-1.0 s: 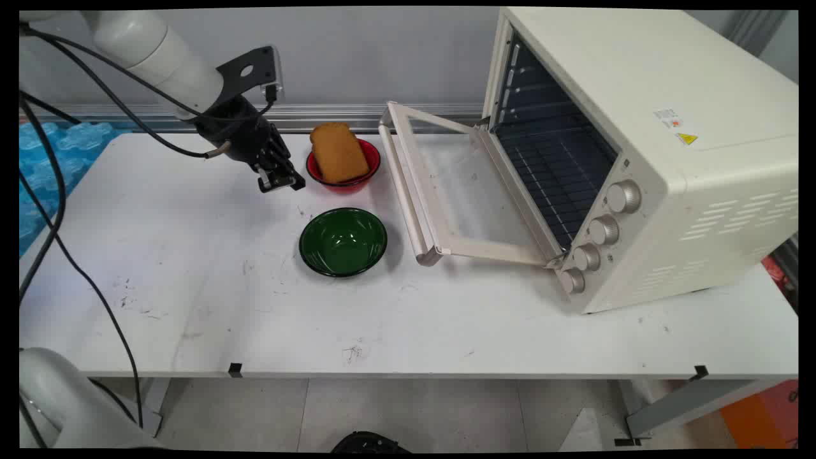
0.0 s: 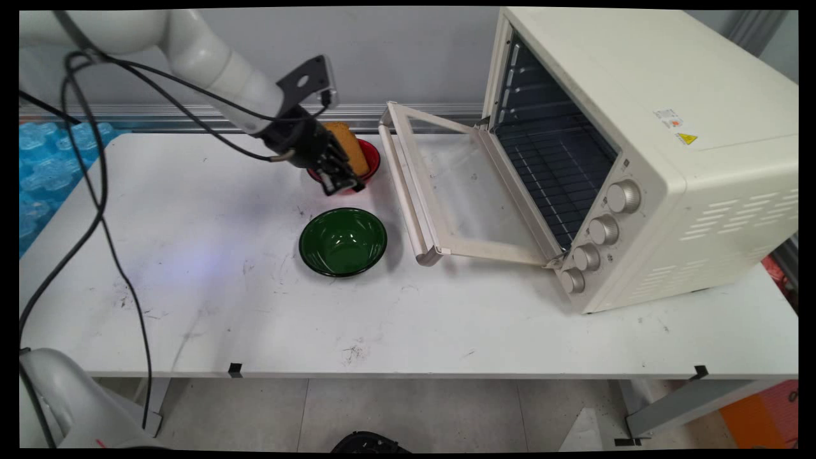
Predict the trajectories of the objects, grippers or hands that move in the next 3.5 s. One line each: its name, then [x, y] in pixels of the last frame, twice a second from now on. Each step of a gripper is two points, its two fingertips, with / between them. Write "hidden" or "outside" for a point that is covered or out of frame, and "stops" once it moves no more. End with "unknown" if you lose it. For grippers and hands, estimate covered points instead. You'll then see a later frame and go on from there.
glass oven door with handle: [460, 190] [460, 190] [460, 190] [463, 186] [467, 179] [472, 173] [479, 166] [483, 162]
black robot gripper: [356, 191]/[363, 185] [372, 198]/[380, 191] [389, 204]/[396, 198] [408, 200]/[413, 194] [419, 194]/[423, 189] [428, 183]/[431, 178] [433, 173]/[438, 168] [436, 170]/[441, 163]

